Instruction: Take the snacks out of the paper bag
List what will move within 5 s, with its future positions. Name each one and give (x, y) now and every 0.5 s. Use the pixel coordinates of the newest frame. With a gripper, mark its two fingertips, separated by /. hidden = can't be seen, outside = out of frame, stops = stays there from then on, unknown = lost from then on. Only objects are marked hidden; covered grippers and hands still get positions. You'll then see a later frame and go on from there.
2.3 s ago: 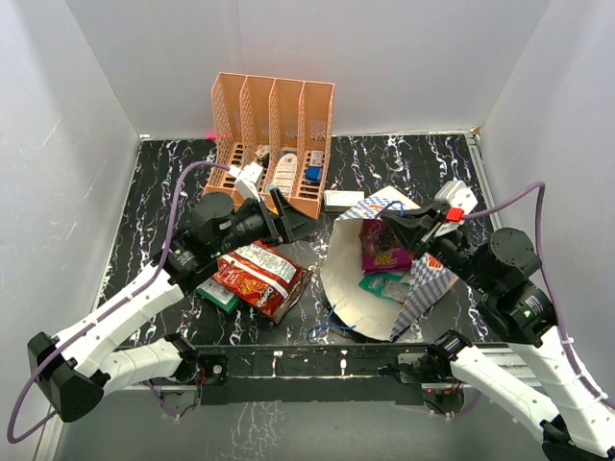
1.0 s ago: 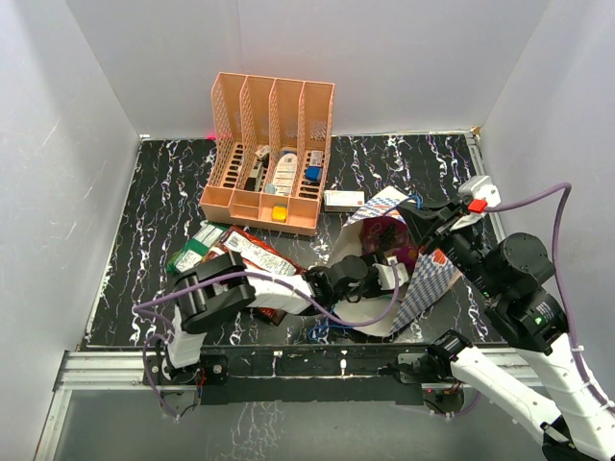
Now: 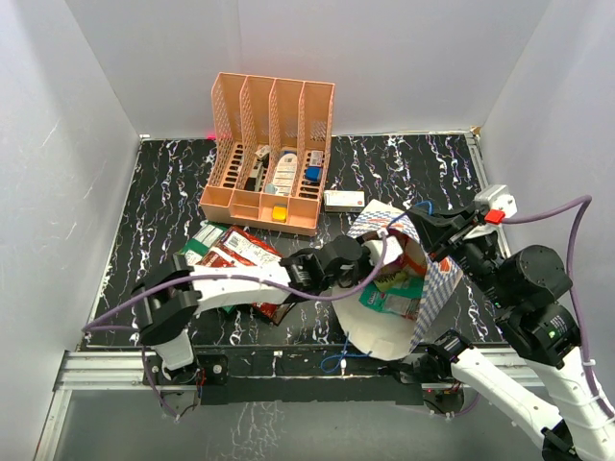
purple snack bag: (389, 261) (357, 278) (313, 269) (279, 238) (244, 206) (183, 217) (168, 229) stops
robot's left gripper: (375, 257)/(375, 257) (351, 268)/(351, 268) (307, 258)/(307, 258) (249, 217)/(249, 217) (237, 187)/(237, 187) (162, 192)/(162, 192) (173, 217)/(173, 217) (185, 200)/(205, 197) (265, 208)/(276, 212) (331, 253)/(348, 271) (380, 292)/(388, 315)
robot's right gripper: (407, 207)/(408, 206) (408, 202)/(409, 202) (408, 202)/(408, 201) (408, 201)/(409, 201) (409, 200)/(409, 200) (407, 194)/(408, 193) (407, 196)/(407, 195) (406, 197)/(406, 197) (404, 198)/(405, 197) (405, 199)/(406, 198) (410, 196)/(411, 196)

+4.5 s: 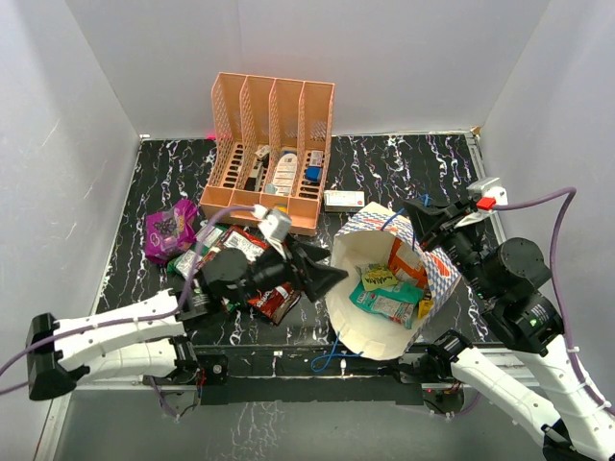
teal snack bag: (386, 300) (387, 299) (388, 298) (396, 293) (401, 286) (390, 273) (345, 247) (307, 229) hidden (216, 241) (218, 240)
yellow snack packet: (423, 303) hidden hidden (430, 292) (434, 287) stops
small green snack packet: (378, 277) (378, 276) (378, 276) (375, 269) (370, 267) stops
robot's left gripper: (331, 252)/(347, 270) (380, 292)/(388, 315) (385, 295)/(389, 323) (391, 291)/(392, 300) (392, 284)/(392, 284) (380, 268)/(380, 269) (328, 249)/(329, 250) (246, 205)/(246, 205) (193, 215)/(194, 215) (210, 224)/(221, 225) (228, 208)/(248, 208)
robot's right gripper: (405, 199)/(406, 198) (410, 196)/(411, 196) (412, 195)/(413, 195) (410, 197)/(411, 197) (414, 199)/(415, 199) (419, 200)/(419, 200) stops

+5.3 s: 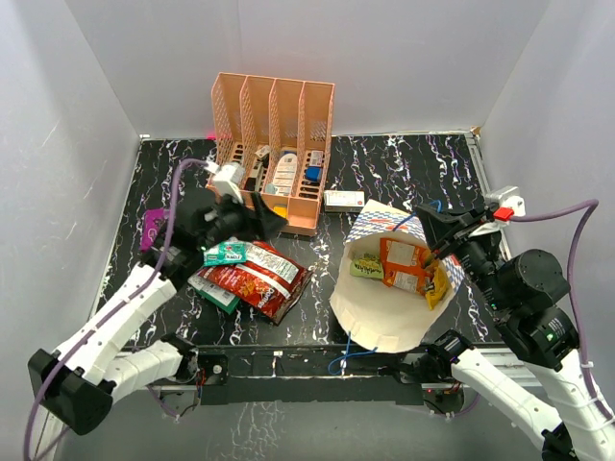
orange snack bag: (406, 266) (406, 267) (404, 270) (404, 271) (404, 271) (403, 267) (402, 260) (403, 259) (404, 279) (361, 289) (315, 261)
yellow snack packet: (435, 286) (435, 286) (435, 287) (434, 287) (434, 286) (432, 282) (429, 275) (425, 276) (423, 283) stops
small green snack packet: (367, 266) (367, 267) (367, 273) (367, 275) (367, 275) (367, 271) (366, 262) (365, 255) hidden (368, 279) (368, 280)
robot's left gripper: (270, 218)/(287, 221) (370, 276)/(383, 298) (371, 274)/(383, 299) (363, 278)/(373, 308) (394, 291)/(395, 306) (393, 266)/(396, 291) (395, 264)/(396, 267) (387, 261)/(387, 261) (385, 268)/(385, 268) (342, 282)/(342, 282) (285, 256)/(285, 256)

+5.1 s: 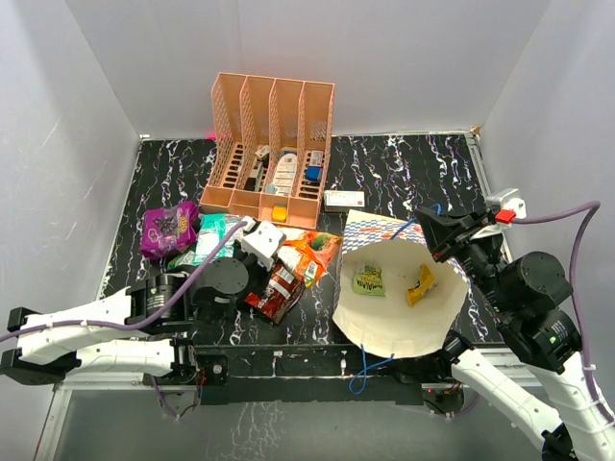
orange snack bag: (307, 255) (270, 222) (254, 241) (240, 257) stops
robot's left gripper: (279, 254)/(279, 254) (249, 231)/(249, 231) (232, 232)/(232, 232) (228, 256)/(232, 257) (242, 230)/(265, 238) (355, 275)/(367, 302) (393, 292)/(399, 302) (411, 299)/(414, 303) (407, 286)/(419, 299) (409, 287)/(414, 293) (404, 290)/(404, 290)
robot's right gripper: (416, 207)/(417, 206) (412, 205)/(412, 205) (411, 206)/(411, 205) (411, 206)/(411, 205) (409, 207)/(410, 207) (410, 207)/(410, 207) (409, 208)/(410, 207) (406, 210)/(407, 209) (400, 210)/(401, 210) (404, 209)/(404, 208) (412, 208)/(413, 207)

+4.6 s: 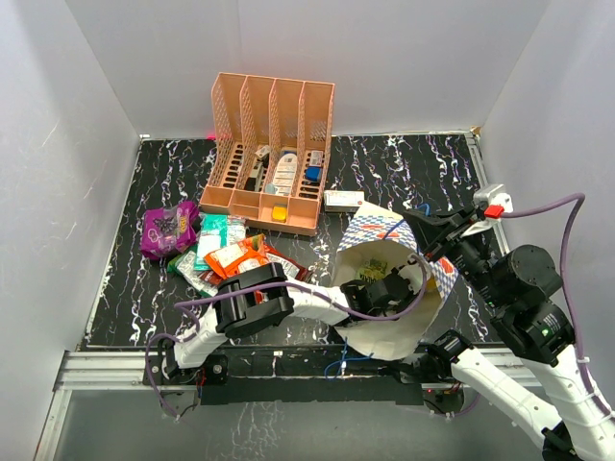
yellow snack packet: (425, 286) (418, 287) (408, 286) (344, 258) (280, 231) (242, 232) (245, 234) (240, 236) (236, 237) stops
robot's left gripper: (409, 288)/(413, 292) (404, 290)/(404, 290) (399, 296)/(399, 296) (355, 298)/(355, 298) (284, 259)/(284, 259) (240, 252)/(240, 252) (243, 244)/(243, 244) (225, 237)/(225, 237) (216, 248)/(230, 247) (260, 223)/(272, 223) (343, 272)/(357, 284)

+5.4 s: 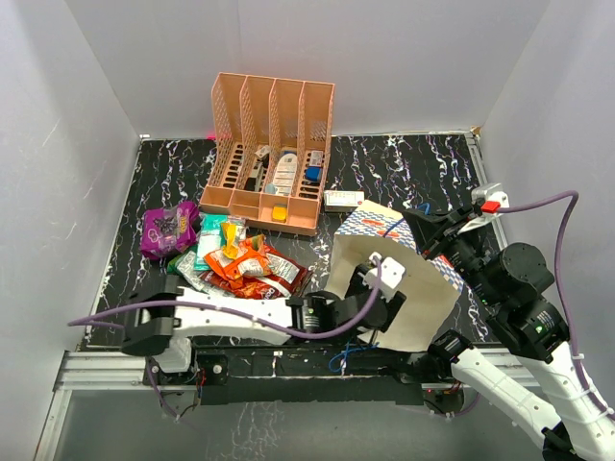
small green snack packet: hidden (372, 273) hidden hidden hidden hidden hidden (329, 273) (262, 226) hidden hidden
robot's left gripper: (375, 286)/(393, 300) (377, 284)/(393, 296) (364, 257)/(393, 273) (365, 258)/(389, 269) (369, 264)/(379, 268) (375, 275)/(383, 280) (376, 285)/(382, 290) (334, 271)/(338, 278) (248, 225)/(255, 227) (210, 201)/(215, 201) (216, 216)/(220, 217)

